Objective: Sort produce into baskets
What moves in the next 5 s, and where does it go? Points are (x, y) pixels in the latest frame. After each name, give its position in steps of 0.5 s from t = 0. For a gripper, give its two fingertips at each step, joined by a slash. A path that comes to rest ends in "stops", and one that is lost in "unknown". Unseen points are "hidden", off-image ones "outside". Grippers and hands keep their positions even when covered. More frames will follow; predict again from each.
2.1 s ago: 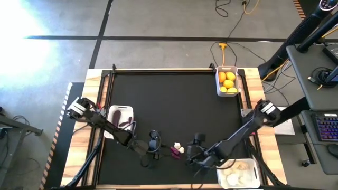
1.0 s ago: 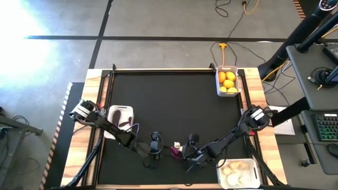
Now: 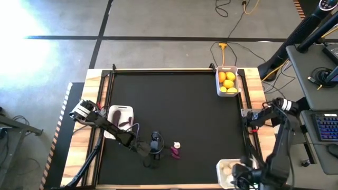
left gripper: (171, 156)/(171, 148) (171, 155)/(171, 146) (171, 154)/(171, 146) (171, 154)/(171, 146) (169, 156)/(170, 148) (164, 160)/(167, 152) (161, 161)/(166, 154) stops
right gripper: (231, 175)/(233, 169) (228, 171)/(231, 165) (224, 169)/(228, 162) (219, 167)/(224, 158) (207, 163)/(211, 153) (182, 154)/(185, 144) (173, 150)/(175, 141) (174, 149)/(175, 142) (174, 149)/(175, 142) (181, 151)/(183, 145) (204, 160)/(206, 155)

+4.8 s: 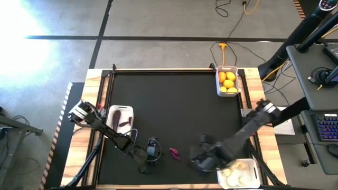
small purple sweet potato: (175, 156) (175, 156) (175, 156) (175, 156) (175, 156) (175, 156) (175, 156) (175, 156) (179, 158) (180, 160) (181, 161)
left gripper: (161, 161)/(165, 154) (161, 161)/(165, 154) (161, 162)/(165, 154) (161, 162)/(165, 155) (162, 163)/(165, 155) (165, 163)/(169, 153) (170, 158)/(174, 148) (173, 156)/(177, 146) (175, 155)/(177, 147) (176, 154)/(177, 149) (175, 152)/(176, 147)
right gripper: (192, 155)/(194, 149) (222, 169)/(225, 164) (235, 176)/(239, 171) (237, 178)/(241, 173) (237, 180)/(242, 172) (210, 169)/(214, 160) (189, 160)/(191, 150) stops

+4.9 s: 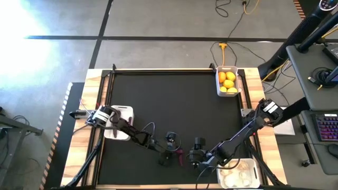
small purple sweet potato: (179, 151) (173, 142) hidden hidden hidden hidden hidden hidden hidden (124, 118) (124, 118)
left gripper: (176, 154)/(177, 149) (172, 145)/(173, 140) (152, 134)/(153, 129) (132, 123)/(133, 118) (126, 120)/(126, 116) (125, 121)/(125, 115) (125, 121)/(125, 114) (138, 132)/(140, 123) (162, 153)/(167, 144) (176, 166)/(183, 157) (177, 165)/(184, 158)
right gripper: (186, 160)/(189, 150) (188, 160)/(190, 151) (189, 161)/(192, 152) (191, 162)/(193, 153) (194, 164)/(196, 155) (196, 166)/(199, 156) (198, 166)/(200, 157) (200, 166)/(203, 157) (202, 167)/(205, 157) stops

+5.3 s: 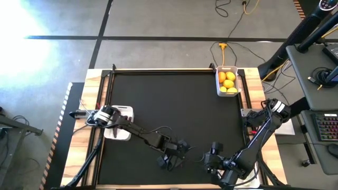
left gripper: (177, 163)/(184, 158) (178, 162)/(182, 158) (176, 157)/(179, 154) (159, 145)/(162, 141) (133, 128)/(135, 123) (124, 120)/(125, 116) (124, 117)/(125, 113) (124, 116)/(125, 111) (126, 118)/(128, 110) (148, 116)/(147, 108) (155, 111)/(154, 104)
right gripper: (203, 166)/(206, 157) (203, 166)/(206, 157) (204, 166)/(207, 157) (200, 163)/(203, 153) (193, 156)/(196, 147) (189, 155)/(192, 146) (189, 156)/(193, 147) (190, 156)/(193, 147) (194, 151)/(196, 141) (191, 142)/(192, 131) (188, 124)/(189, 113)

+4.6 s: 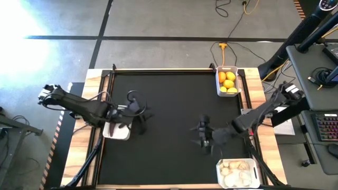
left gripper: (154, 115)/(151, 108) (155, 110)/(155, 103) (147, 104)/(146, 98) (139, 105)/(139, 102) (132, 106)/(132, 104) (127, 106)/(127, 105) (130, 110)/(130, 109) (134, 115)/(134, 113) stops
right gripper: (190, 140)/(190, 129) (187, 120)/(188, 110) (198, 114)/(199, 106) (207, 112)/(207, 106) (213, 112)/(214, 108) (219, 113)/(219, 111) (218, 116)/(218, 114) (215, 119)/(215, 117) (214, 120)/(214, 118) stops

